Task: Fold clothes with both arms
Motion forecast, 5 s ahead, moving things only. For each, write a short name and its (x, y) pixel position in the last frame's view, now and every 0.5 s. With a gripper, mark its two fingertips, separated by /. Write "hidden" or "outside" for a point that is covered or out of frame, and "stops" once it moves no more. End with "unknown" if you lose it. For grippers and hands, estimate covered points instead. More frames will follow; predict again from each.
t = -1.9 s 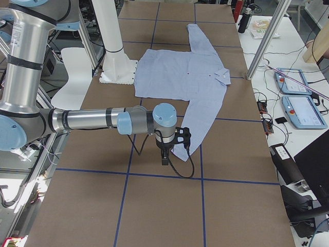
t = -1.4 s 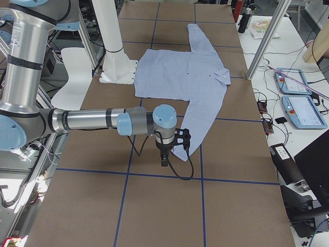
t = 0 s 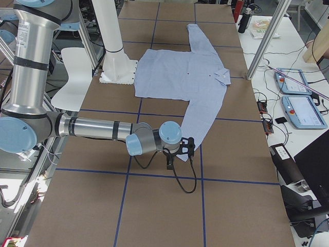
robot's right gripper: (171, 148)/(170, 165) (181, 140)/(178, 155) (184, 135)/(177, 148) (182, 140)/(174, 152) (180, 143)/(172, 152) (177, 146)/(170, 155) (177, 147)/(171, 154) (176, 148)/(173, 151) (177, 143)/(177, 143) (189, 120)/(189, 120) (197, 89)/(197, 89)

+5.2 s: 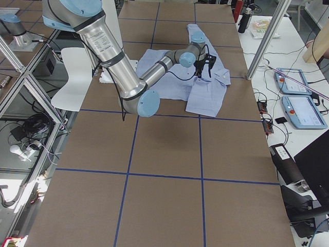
robot's left gripper: outside outside outside outside outside outside outside/(188, 2) (192, 7)/(191, 12) (191, 18)/(191, 22) (189, 23)/(189, 26) (188, 25)/(188, 26)
robot's right gripper: (199, 78)/(199, 78) (200, 64)/(200, 64) (199, 60)/(199, 60) (198, 58)/(198, 58) (198, 57)/(198, 57) (197, 56)/(197, 57) (198, 47)/(195, 56) (200, 50)/(196, 59) (203, 59)/(199, 68) (203, 64)/(199, 73) (203, 65)/(199, 73)

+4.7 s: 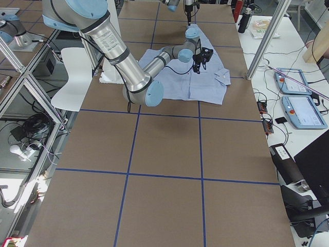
robot's left gripper: (188, 23)/(189, 26) (188, 25)/(188, 26) (189, 26)/(189, 26) (201, 25)/(201, 25) (197, 42)/(197, 42) (189, 58)/(189, 58) (193, 66)/(193, 66) (195, 73)/(195, 73) (189, 77)/(190, 77) (186, 73)/(189, 74) (180, 49)/(181, 51)
robot's right gripper: (203, 65)/(199, 74) (203, 64)/(199, 73) (203, 68)/(199, 76) (202, 79)/(198, 90) (198, 96)/(194, 107) (194, 105)/(189, 116) (194, 107)/(189, 118) (193, 108)/(189, 120) (193, 108)/(188, 120) (193, 106)/(188, 117) (185, 96)/(177, 107)

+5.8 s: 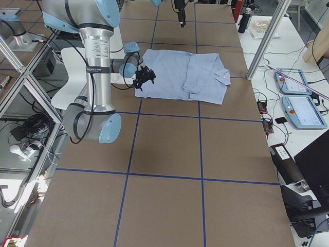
robot's left gripper: (184, 26)/(183, 28) (183, 22)/(181, 24) (182, 21)/(181, 23) (182, 21)/(181, 23) (182, 22)/(181, 24) (173, 28)/(174, 31) (152, 40)/(154, 43) (145, 46)/(147, 50) (145, 48)/(146, 52) stops
robot's right gripper: (153, 84)/(143, 91) (145, 88)/(135, 94) (141, 92)/(131, 97) (139, 94)/(133, 97) (136, 94)/(136, 94) stops

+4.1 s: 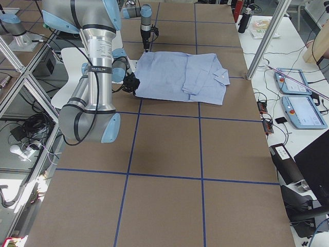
light blue shirt: (181, 77) (181, 77) (181, 77) (181, 77) (181, 77) (181, 77) (181, 77) (184, 77) (189, 77) (196, 77) (199, 77)
robot's left gripper: (145, 49)/(146, 52) (145, 51)/(146, 53) (145, 51)/(146, 53) (145, 51)/(146, 53) (145, 51)/(146, 54) (145, 52)/(146, 54) (145, 53)/(145, 53) (148, 47)/(148, 47) (169, 41)/(169, 41) (189, 38)/(189, 38) (203, 42)/(203, 42)
robot's right gripper: (135, 95)/(134, 95) (135, 94)/(135, 95) (135, 94)/(135, 94) (135, 94)/(135, 94) (135, 94)/(135, 94) (135, 94)/(134, 94) (135, 93)/(134, 94) (140, 89)/(140, 90) (157, 82)/(157, 82) (186, 80)/(186, 80) (206, 84)/(206, 84)

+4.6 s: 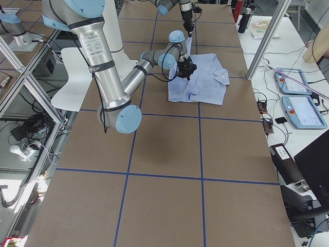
light blue shirt: (197, 77) (199, 77) (202, 78) stops
robot's left gripper: (190, 37)/(190, 38) (204, 43)/(204, 43) (211, 49)/(211, 49) (213, 52)/(213, 52) (214, 53)/(215, 53) (214, 51)/(215, 51) (214, 47)/(216, 48) (212, 43)/(215, 43) (210, 41)/(213, 41) stops
robot's right gripper: (189, 80)/(189, 80) (208, 84)/(208, 84) (219, 93)/(219, 94) (221, 100)/(221, 100) (221, 101)/(221, 101) (227, 97)/(221, 100) (216, 91)/(206, 97) (195, 93)/(185, 98) (185, 95)/(176, 100) stops

